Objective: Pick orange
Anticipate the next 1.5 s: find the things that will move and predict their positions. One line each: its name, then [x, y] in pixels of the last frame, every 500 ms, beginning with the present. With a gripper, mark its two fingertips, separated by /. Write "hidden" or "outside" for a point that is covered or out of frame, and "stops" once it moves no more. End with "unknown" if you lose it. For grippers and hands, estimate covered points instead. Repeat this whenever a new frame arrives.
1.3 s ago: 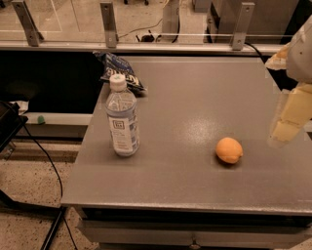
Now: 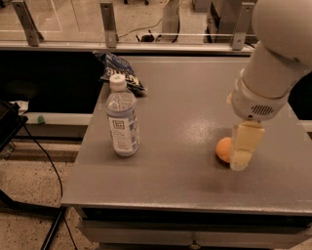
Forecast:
orange: [229, 150] [229, 150] [227, 144] [232, 134]
robot gripper: [237, 168]/[230, 106] [231, 171]/[226, 123] [227, 163]/[226, 139] [231, 152]/[230, 128]

